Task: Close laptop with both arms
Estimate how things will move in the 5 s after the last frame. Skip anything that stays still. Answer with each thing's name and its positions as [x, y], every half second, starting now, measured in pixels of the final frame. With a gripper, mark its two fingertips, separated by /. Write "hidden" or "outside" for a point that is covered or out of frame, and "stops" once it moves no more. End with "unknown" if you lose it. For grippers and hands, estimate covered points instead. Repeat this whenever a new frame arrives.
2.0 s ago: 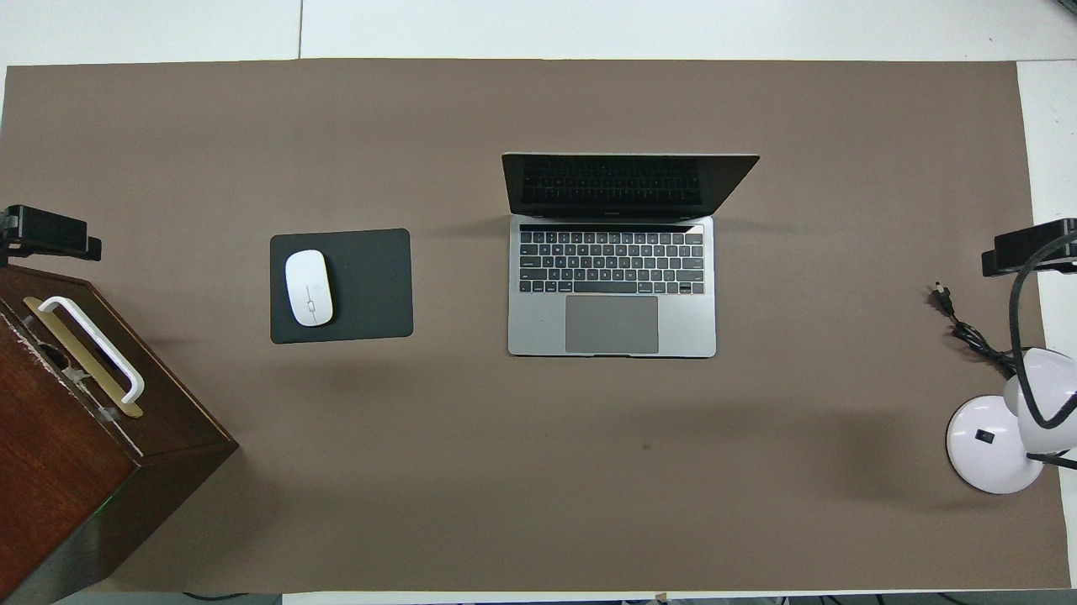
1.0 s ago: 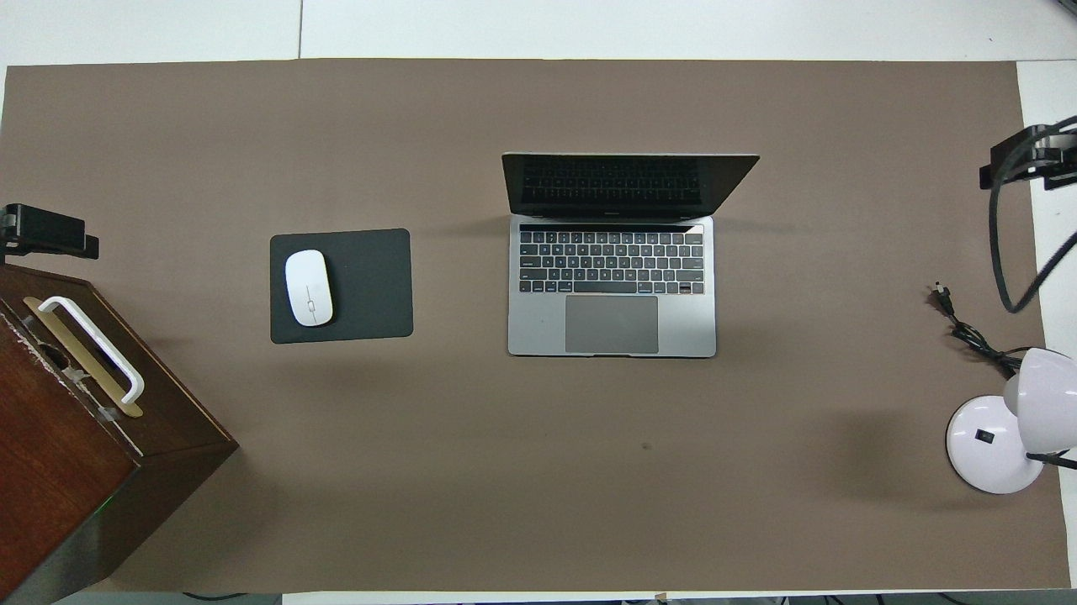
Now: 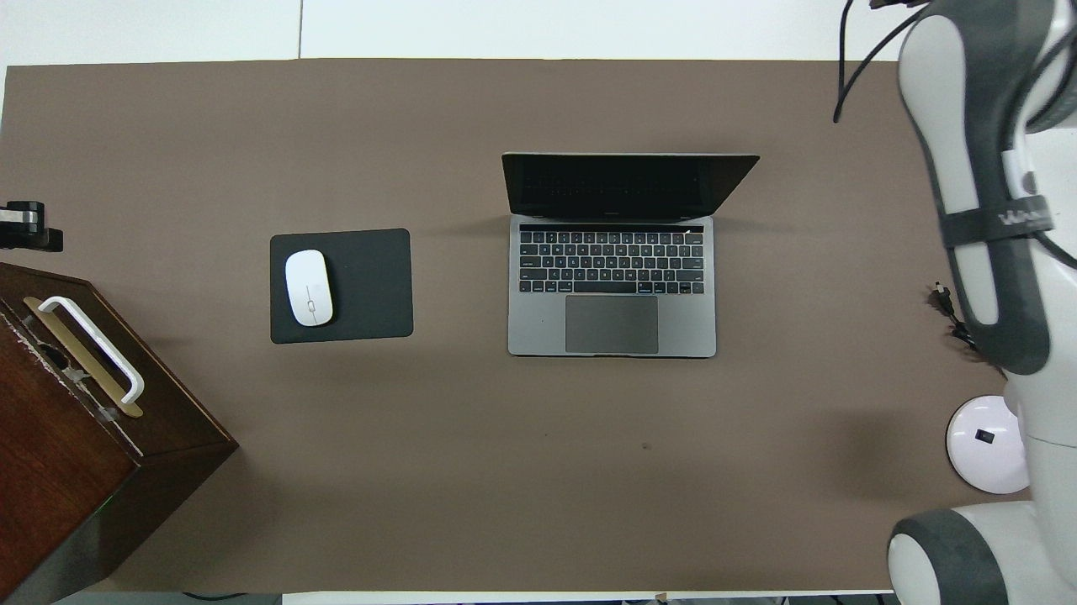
robot's left gripper: [49, 239]/[48, 239] [64, 217]/[63, 217] [143, 224]/[142, 224] [266, 252]/[265, 252] [373, 291]/[372, 290] [461, 315]/[460, 314] [509, 326]/[508, 326] stops
robot's right gripper: outside outside [718, 46]/[717, 46] [691, 95]/[690, 95] [665, 131]/[664, 131] [653, 141]/[652, 141] stops

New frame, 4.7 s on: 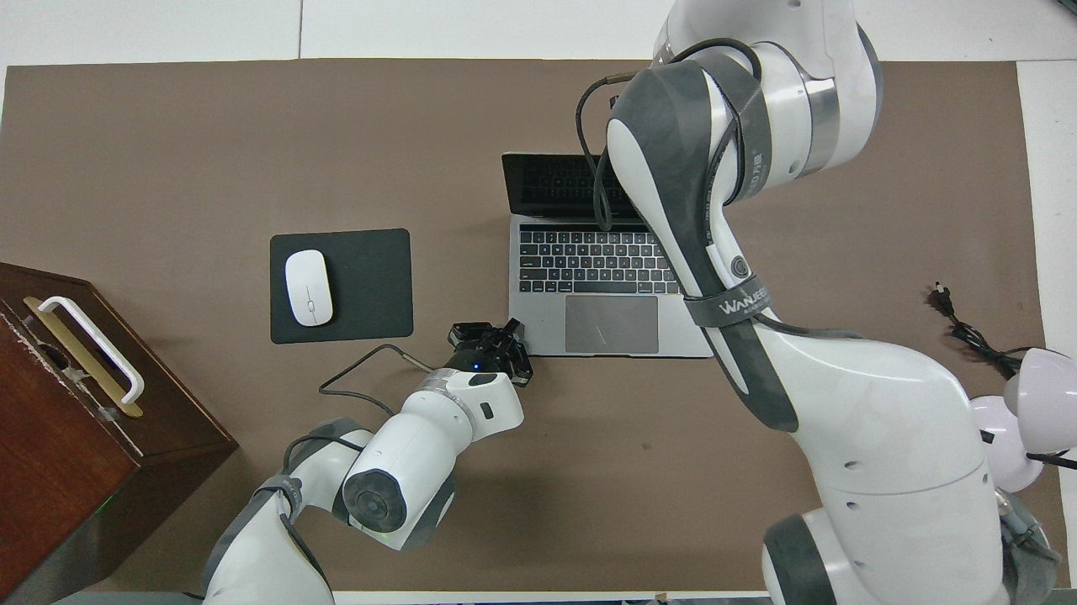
silver laptop: [616, 254] [616, 255] [616, 259] [616, 267] [615, 278] stops
robot's right gripper: [651, 134]/[650, 134] [646, 144]/[646, 144] [650, 160]/[649, 160] [646, 183]/[645, 183] [651, 214]/[651, 213] [643, 230]/[642, 230] [638, 246]/[637, 246] [634, 253]/[634, 253] [632, 258]/[631, 258] [627, 260]/[627, 260] [622, 261]/[621, 261]

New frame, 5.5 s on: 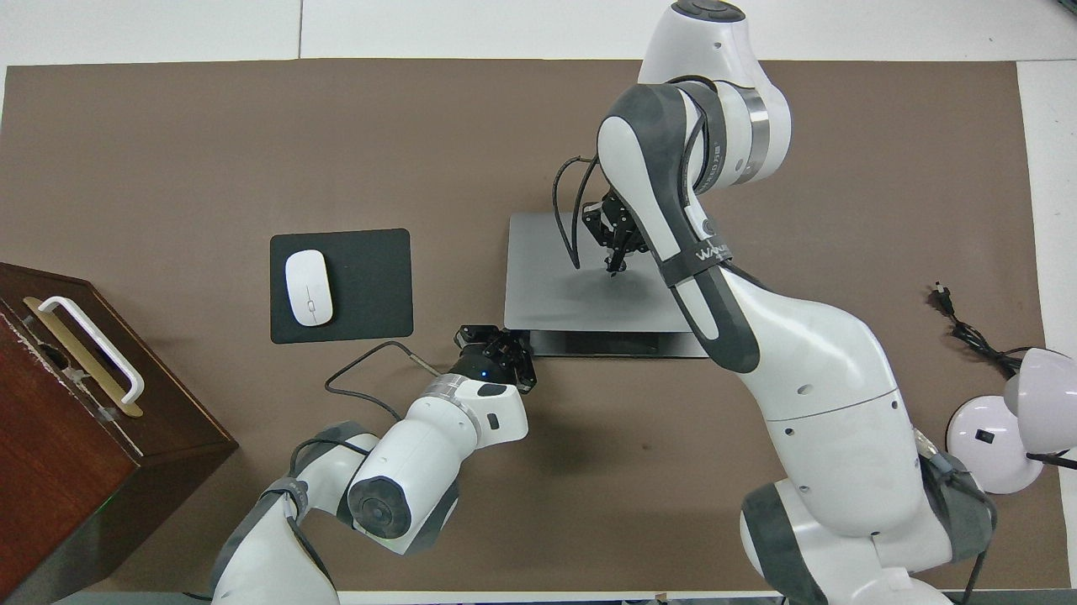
robot's right gripper: [614, 263]/[614, 263] [612, 263]/[612, 262] [610, 261]/[609, 260] [605, 262]/[604, 261] [602, 262]/[602, 262] [602, 262]/[602, 262] [603, 263]/[602, 263] [614, 268]/[613, 268] [616, 265]/[615, 265] [650, 229]/[650, 228] [832, 123]/[831, 123]

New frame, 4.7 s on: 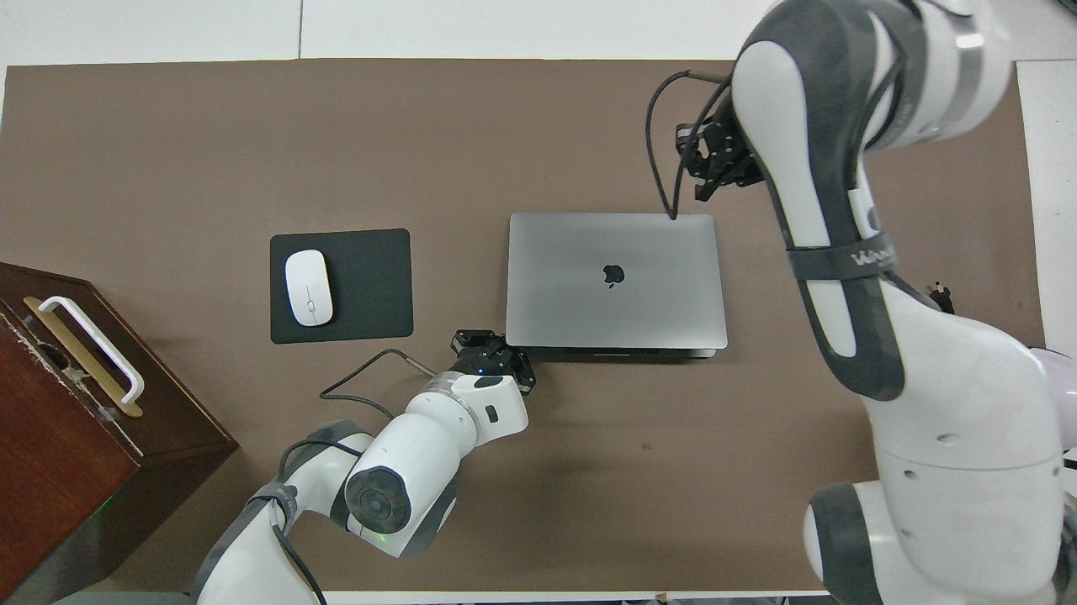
robot's left gripper: [517, 331]/[517, 330] [507, 343]/[507, 343] [477, 369]/[476, 368] [401, 361]/[390, 356] [278, 330]/[209, 320] [172, 301]/[99, 306] [88, 264]/[2, 272] [88, 240]/[0, 245] [115, 273]/[31, 278] [100, 253]/[12, 262] [96, 238]/[8, 246]
robot's right gripper: [702, 193]/[702, 193] [881, 102]/[881, 102] [861, 120]/[843, 123] [935, 161]/[861, 174] [979, 200]/[886, 208] [1072, 209]/[970, 219] outside/[998, 244] outside/[999, 252] outside/[999, 251] outside/[985, 275] outside/[974, 296]

